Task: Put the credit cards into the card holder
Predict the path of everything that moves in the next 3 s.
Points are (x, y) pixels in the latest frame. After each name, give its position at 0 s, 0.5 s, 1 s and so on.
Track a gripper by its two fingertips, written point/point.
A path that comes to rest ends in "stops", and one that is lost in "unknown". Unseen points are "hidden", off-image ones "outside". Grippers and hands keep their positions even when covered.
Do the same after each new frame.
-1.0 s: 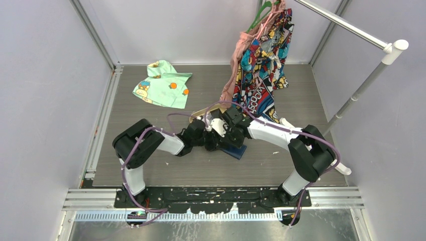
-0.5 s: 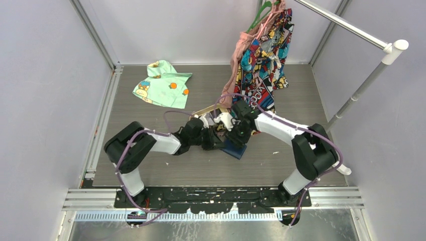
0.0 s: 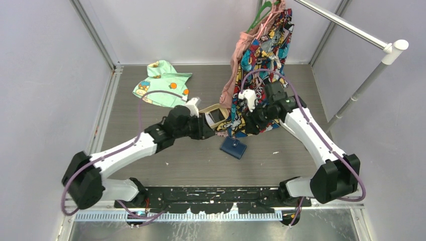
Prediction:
robot's left gripper: (210, 132)/(214, 132) (180, 98)/(197, 103) (170, 95)/(188, 99) (160, 96)/(176, 98) (160, 93)/(176, 96) stops
robot's right gripper: (246, 132)/(251, 125) (260, 107)/(275, 93) (269, 88)/(288, 81) (272, 71)/(291, 74) (274, 67)/(293, 70) stops

